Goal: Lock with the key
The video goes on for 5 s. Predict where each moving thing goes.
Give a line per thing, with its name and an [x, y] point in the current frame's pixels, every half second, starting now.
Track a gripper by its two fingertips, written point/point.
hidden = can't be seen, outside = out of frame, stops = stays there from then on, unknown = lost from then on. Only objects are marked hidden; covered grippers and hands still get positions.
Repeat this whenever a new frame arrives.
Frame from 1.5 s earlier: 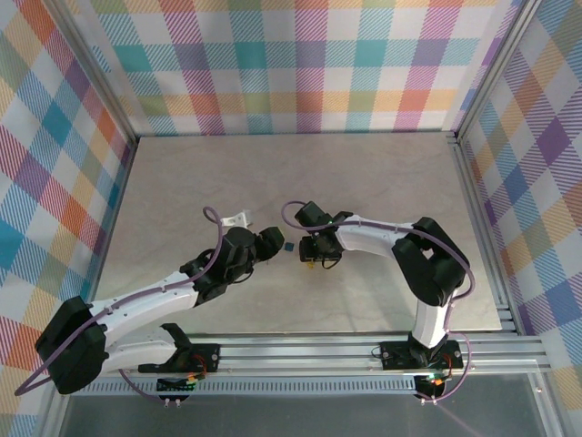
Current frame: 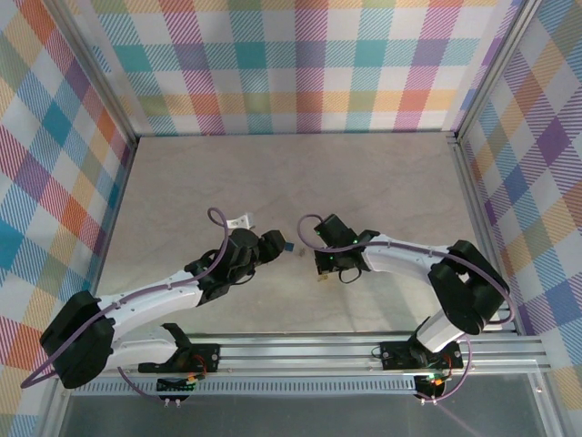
brass padlock: [323, 272] hidden hidden [316, 255] [311, 264] [311, 264] [311, 265] [309, 265] [307, 268] [307, 269] [311, 263]
robot's left gripper: [267, 241]/[280, 235] [268, 241]/[282, 235] [269, 244]/[282, 238] [287, 241]/[297, 237] [307, 245]/[311, 242] [311, 244]/[313, 242] [313, 244]/[313, 244] [312, 245]/[312, 245] [310, 250]/[310, 250] [312, 254]/[312, 254] [317, 249]/[317, 249]
robot's right gripper: [322, 262]/[323, 262] [321, 268]/[326, 266] [323, 266]/[323, 266] [316, 260]/[317, 259] [311, 266]/[311, 266] [311, 267]/[311, 267] [310, 267]/[311, 267] [308, 268]/[308, 268] [307, 272]/[307, 272] [308, 273]/[308, 273] [312, 266]/[312, 266]

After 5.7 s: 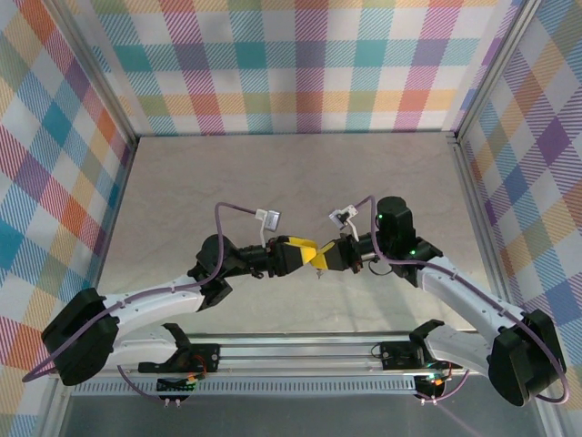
brass padlock: [315, 259] [315, 260] [313, 260] [306, 265] [306, 259] [308, 257] [309, 256] [315, 245] [321, 221] [323, 236] [325, 250]
small silver keys on ring: [319, 273] [319, 274] [318, 274] [312, 278] [313, 272] [315, 272] [316, 271] [323, 269] [337, 277] [342, 267] [346, 258]
robot's left gripper: [317, 249]/[317, 254] [317, 252]/[317, 253] [315, 252]/[315, 252] [309, 256]/[310, 256] [311, 250]/[311, 250] [312, 247]/[312, 247] [311, 245]/[311, 245] [315, 231]/[315, 231] [329, 221]/[329, 221] [334, 239]/[335, 239] [326, 246]/[331, 246]
robot's right gripper: [314, 259]/[314, 259] [314, 261]/[314, 261] [314, 261]/[313, 259] [318, 255]/[319, 249] [320, 268]/[320, 260] [314, 268]/[314, 263] [313, 266]/[313, 266] [327, 271]/[327, 271] [344, 273]/[344, 273] [350, 254]/[350, 254] [350, 255]/[350, 255]

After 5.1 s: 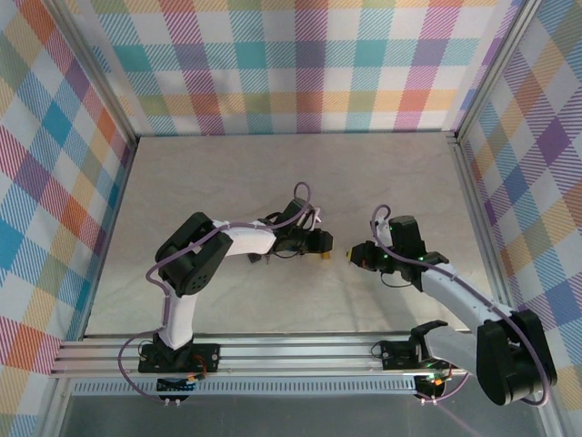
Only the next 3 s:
robot's left gripper: [324, 246]/[332, 246] [309, 223]/[329, 226] [266, 209]/[298, 211] [184, 218]/[220, 210] [163, 233]/[193, 222] [179, 222]/[209, 216] [185, 216]/[215, 214]
robot's right gripper: [350, 255]/[350, 255] [345, 251]/[345, 251] [341, 246]/[359, 254] [381, 219]/[414, 221] [387, 219]/[418, 220] [391, 207]/[422, 209] [390, 207]/[420, 209]

